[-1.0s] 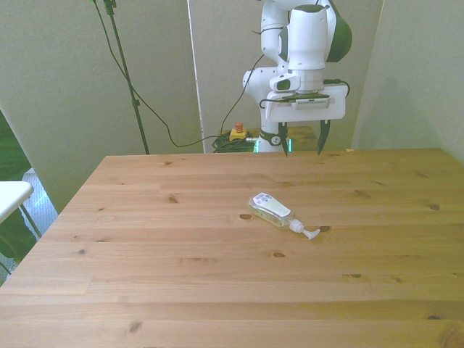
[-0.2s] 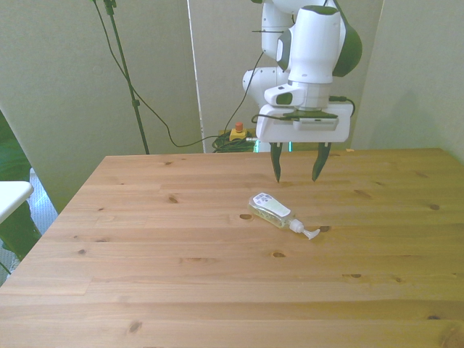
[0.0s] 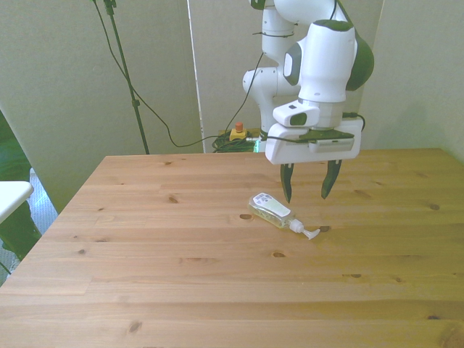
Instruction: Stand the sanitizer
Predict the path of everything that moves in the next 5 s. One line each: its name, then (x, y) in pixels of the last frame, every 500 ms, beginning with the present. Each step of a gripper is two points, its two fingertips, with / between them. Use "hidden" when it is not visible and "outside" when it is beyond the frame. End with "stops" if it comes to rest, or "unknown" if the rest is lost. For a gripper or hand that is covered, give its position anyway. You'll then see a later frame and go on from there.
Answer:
clear sanitizer pump bottle: (276, 213) (276, 213) (276, 213) (276, 213) (277, 214) (280, 214) (284, 214) (304, 213) (301, 219) (290, 222) (257, 225)
robot gripper: (289, 203)/(323, 199) (293, 231)/(323, 219) (294, 245)/(323, 232) (294, 246)/(320, 233) (297, 245)/(311, 235) (300, 243)/(307, 237) (294, 242)/(301, 237) (301, 238)/(310, 237) (289, 222)/(298, 223) (275, 202)/(283, 207) (248, 193)/(252, 200)

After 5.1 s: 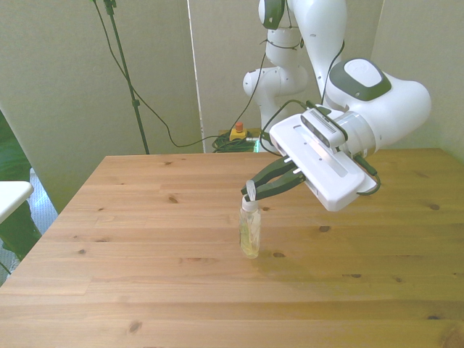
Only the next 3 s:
clear sanitizer pump bottle: (250, 225) (244, 239) stops
robot gripper: (241, 191)/(246, 199) (234, 205)/(239, 213) (237, 209)/(243, 220) (231, 207)/(245, 231) (232, 207)/(253, 239) (251, 200)/(280, 228) (284, 187)/(320, 203)

